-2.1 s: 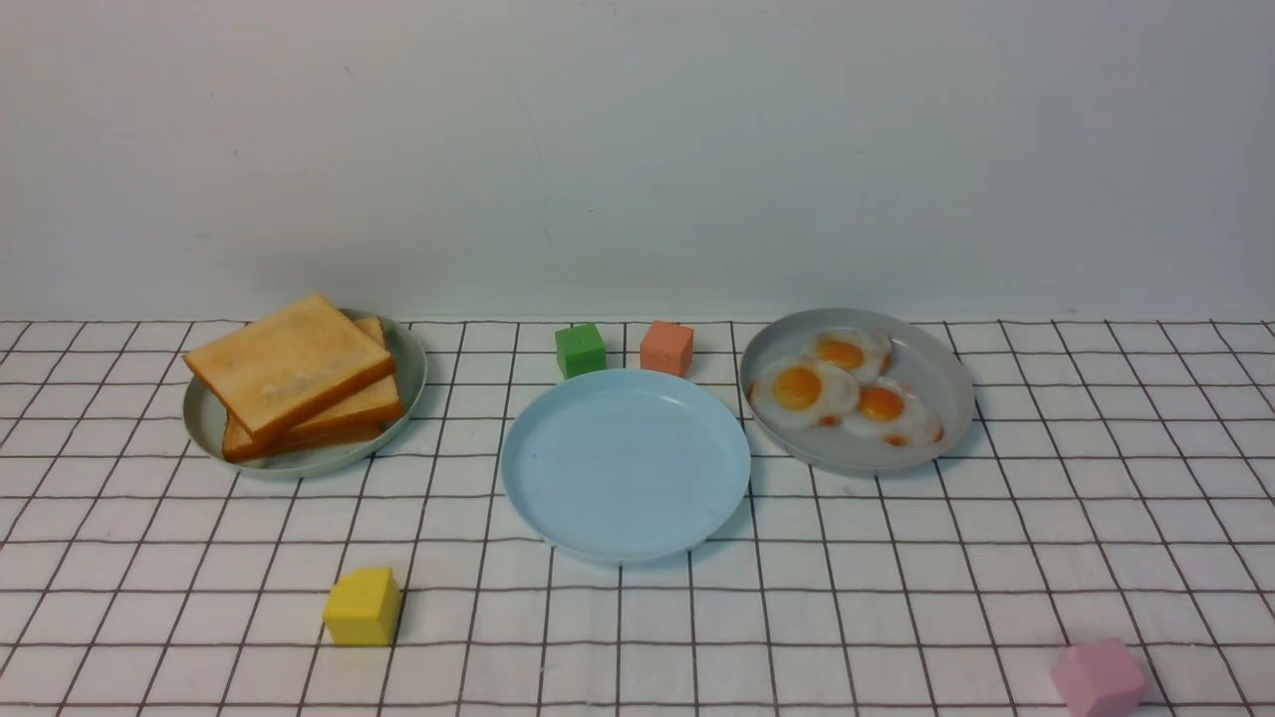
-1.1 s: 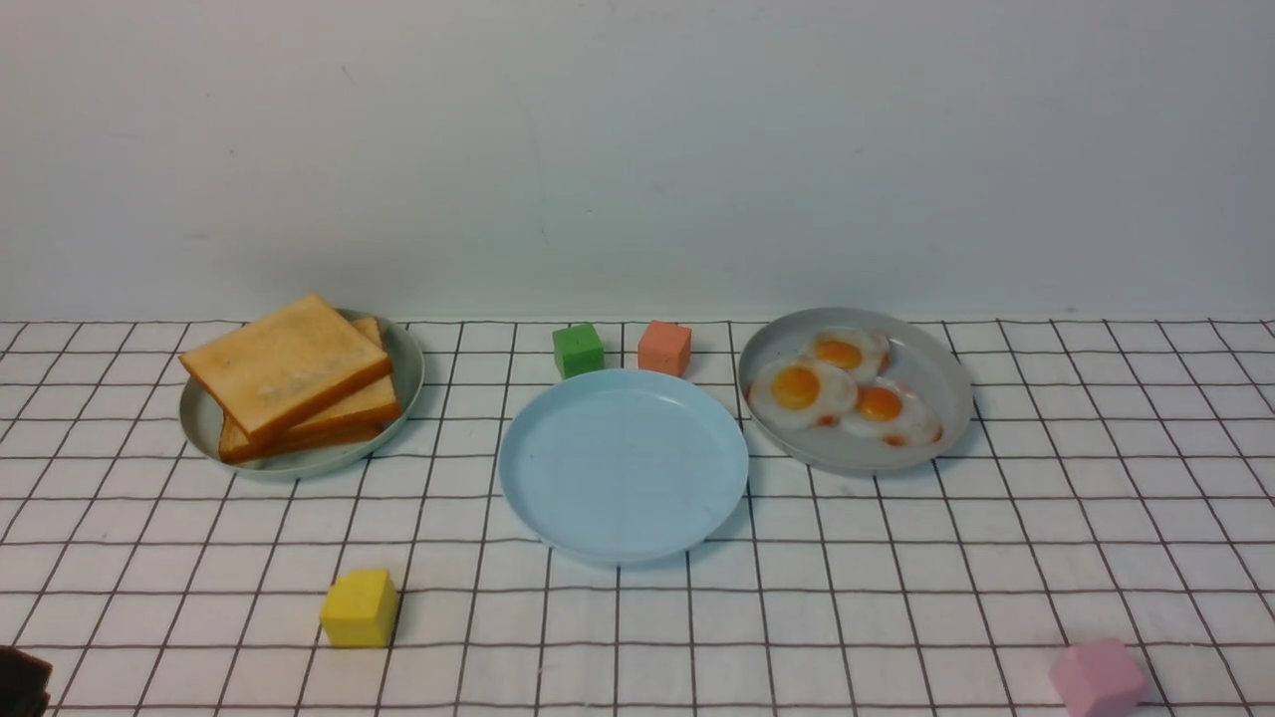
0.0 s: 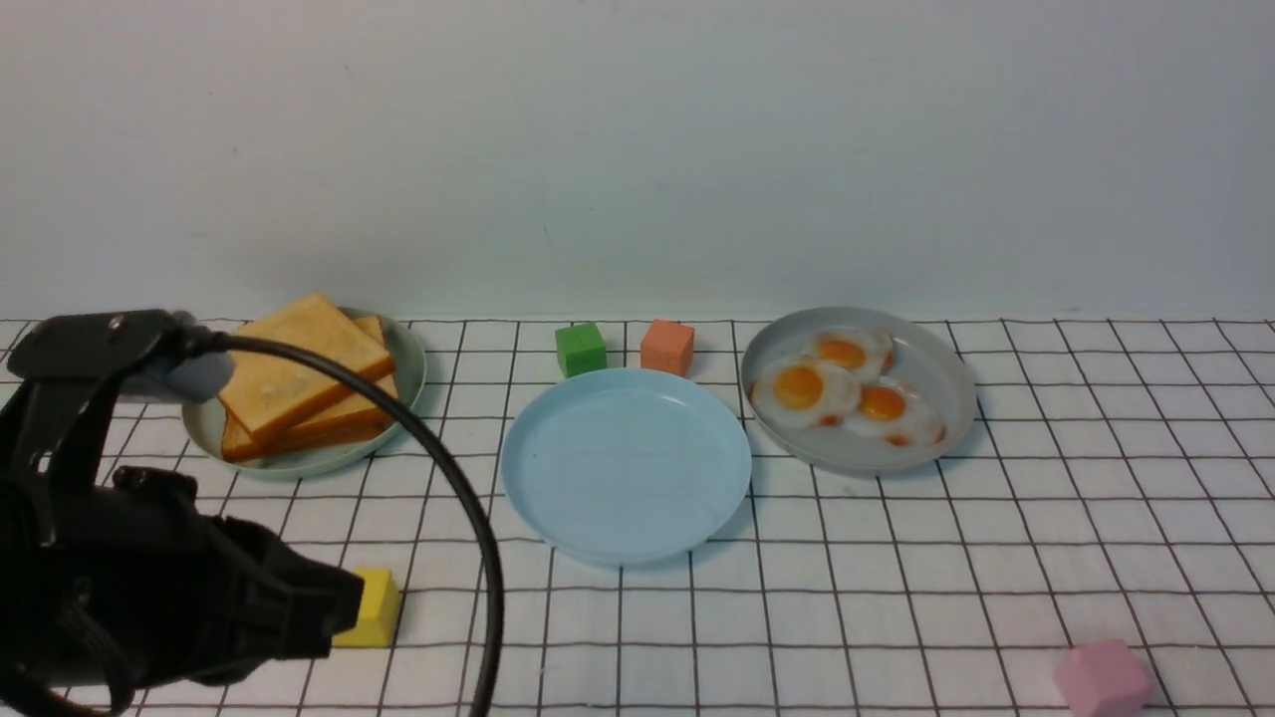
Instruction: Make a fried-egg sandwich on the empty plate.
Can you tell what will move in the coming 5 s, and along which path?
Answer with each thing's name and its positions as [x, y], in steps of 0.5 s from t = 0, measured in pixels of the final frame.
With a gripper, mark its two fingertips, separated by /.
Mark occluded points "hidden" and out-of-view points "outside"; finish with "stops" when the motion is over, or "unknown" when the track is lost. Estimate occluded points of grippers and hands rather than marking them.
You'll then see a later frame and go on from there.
toast slice: [289, 366] [289, 366] [289, 366] [289, 366] [277, 376] [542, 378] [617, 437] [622, 459] stops
robot's left gripper: [342, 601]/[343, 601] [320, 433]/[321, 433] [308, 361]/[333, 370] [321, 370]/[365, 396] [340, 374]/[343, 376] [586, 363]/[589, 366] [663, 431]/[679, 447] [647, 325]/[687, 346] [329, 426]/[329, 426] [220, 488]/[220, 488] [244, 505]/[244, 505]
robot's right gripper: outside outside outside outside outside outside outside [1184, 563]/[1193, 559] [898, 400]/[927, 398] [832, 379]/[880, 389] [822, 377]/[869, 387]

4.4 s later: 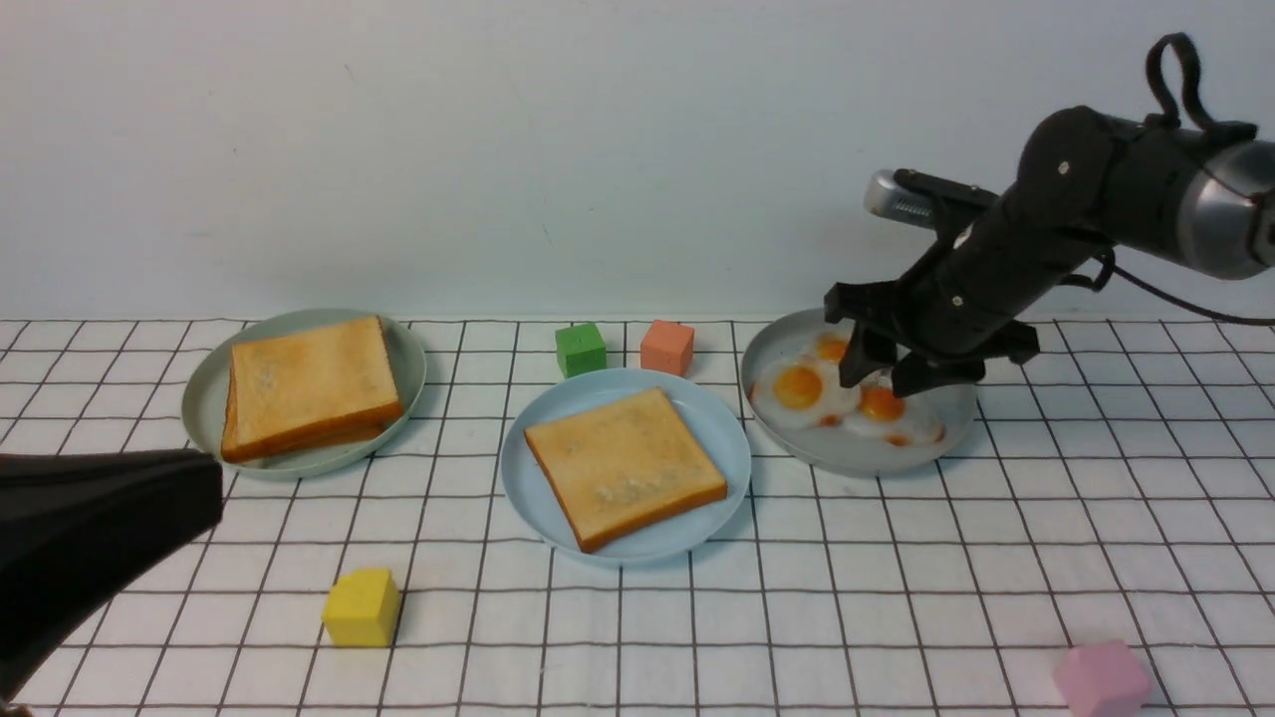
fried egg: [805, 392] [805, 392] [804, 390] [803, 388] [801, 388] [799, 388] [796, 384] [779, 333] [654, 386] [620, 436] [628, 452]
robot's left gripper: [208, 487]/[208, 487] [244, 502]/[244, 502] [244, 513]/[244, 513] [246, 517]/[246, 517] [246, 517]/[246, 517] [247, 517]/[247, 517] [252, 519]/[252, 519] [246, 514]/[247, 515] [242, 512]/[243, 513] [242, 513]/[243, 514] [297, 565]/[300, 567]
robot's right gripper: [845, 375]/[894, 383] [824, 371]/[870, 381] [816, 387]/[862, 396] [816, 353]/[862, 362] [815, 372]/[861, 380] [813, 375]/[857, 383] [834, 371]/[842, 372] [846, 283]/[854, 284] [687, 355]/[694, 358] [656, 399]/[671, 408] [733, 384]/[768, 392]

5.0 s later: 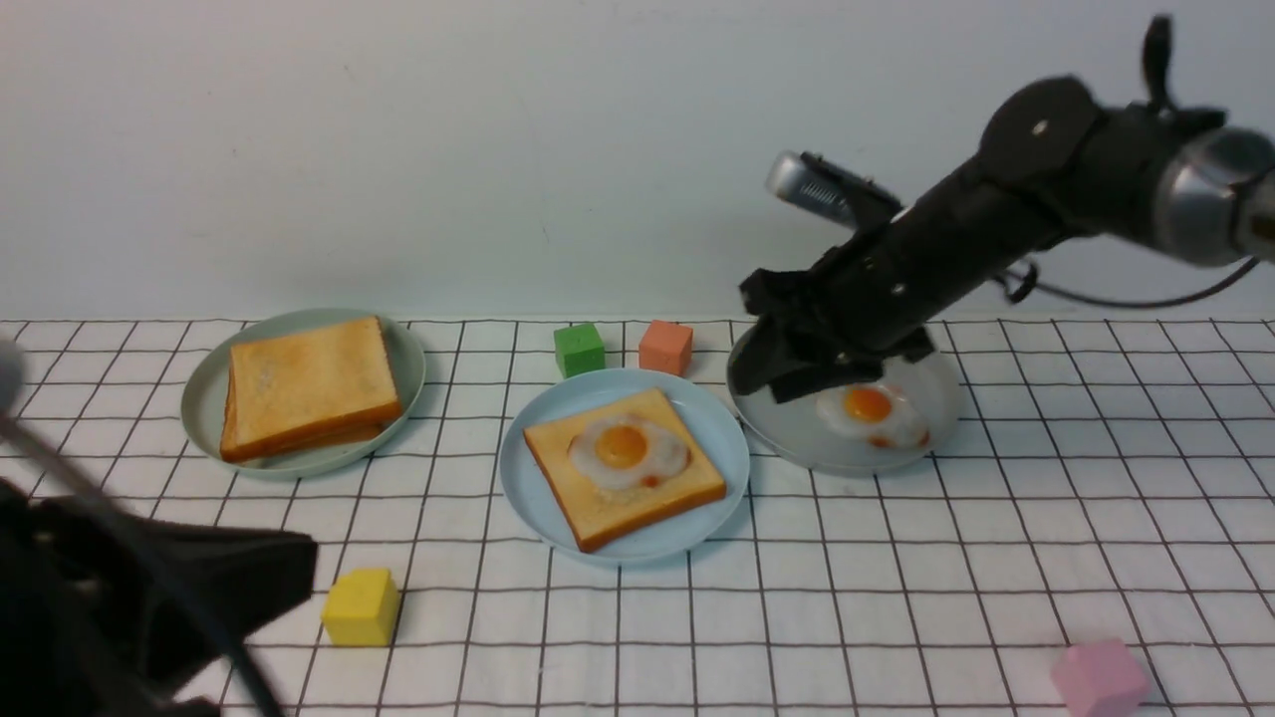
toast slice: [313, 382] [313, 382] [313, 382] [313, 382] [337, 375] [446, 378] [556, 380] [601, 420] [626, 433] stops
robot's left gripper: [297, 565]/[300, 567] [383, 450]/[383, 450] [301, 390]/[301, 390] [303, 393]/[335, 429] [320, 393]/[343, 420] [331, 385]/[335, 390] [571, 380]/[575, 386] [645, 454]/[648, 461] [663, 465]/[668, 473] [646, 459]/[671, 500] [575, 290]/[575, 290]
robot's right gripper: [733, 384]/[768, 392] [1060, 440]/[1063, 438] outside outside [1238, 522]/[1243, 519] [1232, 526]/[1238, 523] outside outside outside outside outside

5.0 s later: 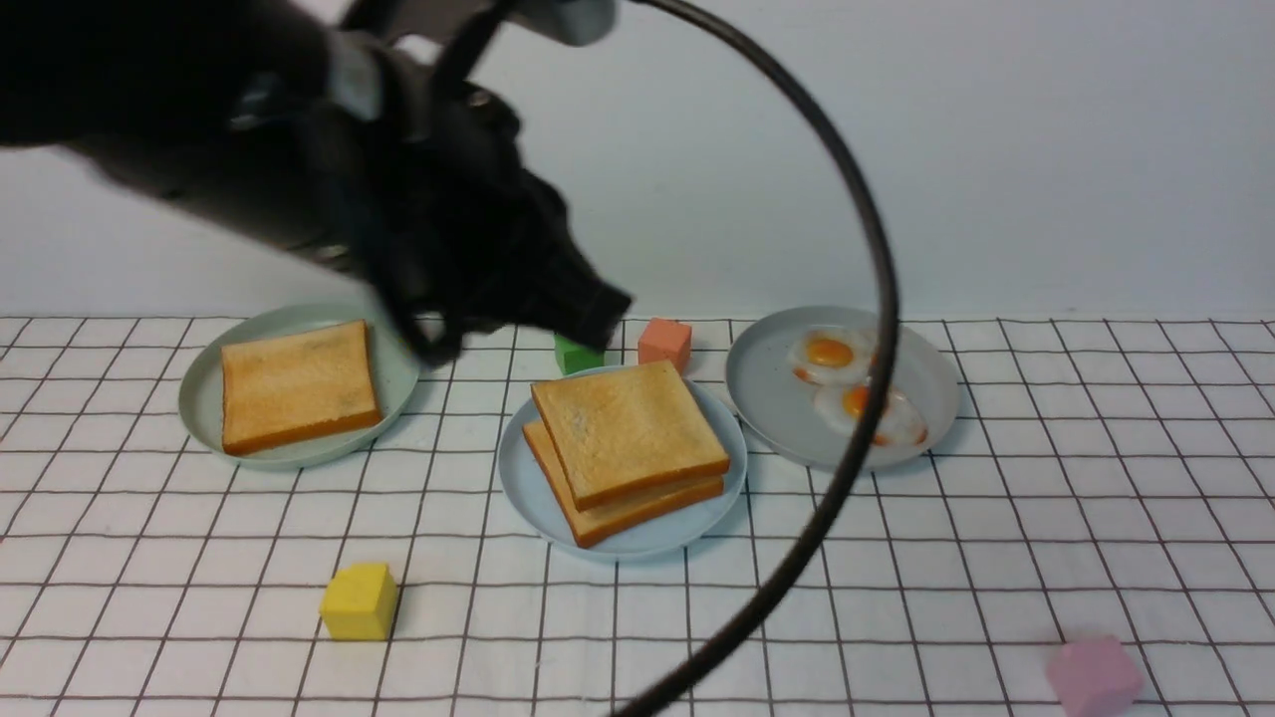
robot's left gripper: [575, 290]/[575, 290] [306, 541]/[306, 541] [270, 697]/[270, 697] outside outside outside outside outside [115, 656]/[115, 656] outside outside

